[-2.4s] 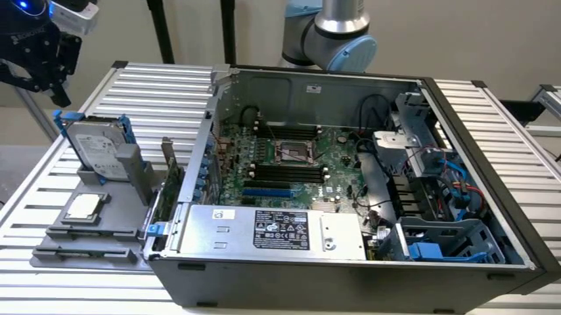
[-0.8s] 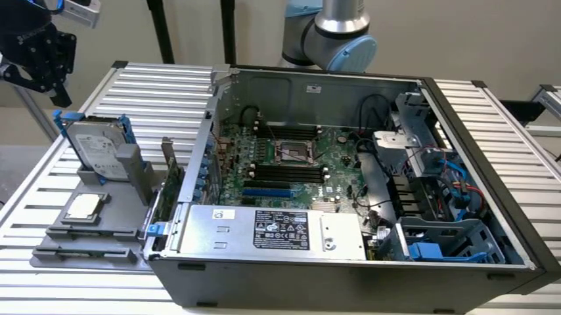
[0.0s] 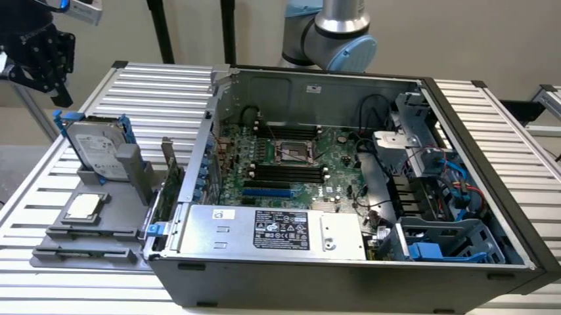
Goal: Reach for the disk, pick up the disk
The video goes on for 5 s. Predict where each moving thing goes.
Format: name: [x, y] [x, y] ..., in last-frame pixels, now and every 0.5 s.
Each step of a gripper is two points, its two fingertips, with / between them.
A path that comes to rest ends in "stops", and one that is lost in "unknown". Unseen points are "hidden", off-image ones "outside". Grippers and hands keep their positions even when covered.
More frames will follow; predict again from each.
gripper: [65, 104]/[65, 104] [66, 103]/[66, 104] [68, 102]/[68, 102] [68, 102]/[68, 102] [70, 100]/[67, 103] [73, 97]/[63, 108] [76, 94]/[61, 112] [79, 98]/[63, 116] [80, 102]/[65, 121] [82, 107]/[67, 126] [83, 111]/[69, 131]

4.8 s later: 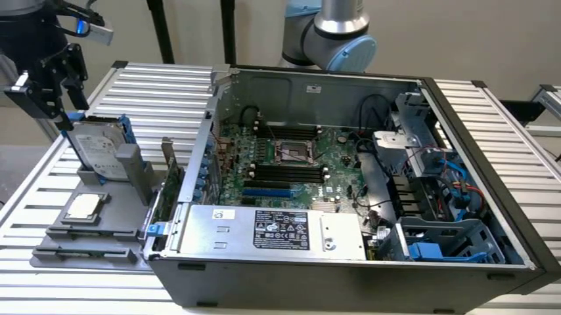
gripper: [82, 109]/[68, 129] [84, 114]/[70, 134] [86, 118]/[73, 138] [87, 120]/[74, 140] [87, 120]/[74, 140] [86, 120]/[74, 139] [86, 120]/[74, 140] stops

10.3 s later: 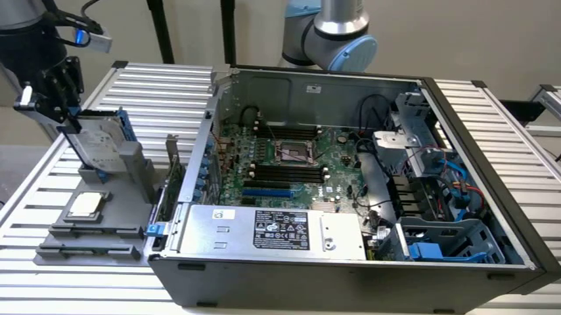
hard disk in blue caddy: [100, 140] [96, 130] [92, 120] [89, 109] [95, 98] [101, 86] [108, 74] [114, 63] [126, 50] [140, 44] [149, 45]
gripper: [80, 121]/[74, 130] [75, 111]/[69, 120] [69, 100]/[63, 109] [64, 87]/[57, 97] [62, 75]/[55, 84] [70, 61]/[63, 70] [79, 47]/[72, 56] [88, 32]/[81, 40] [98, 17]/[91, 25] [111, 8]/[104, 16] [127, 10]/[121, 18]

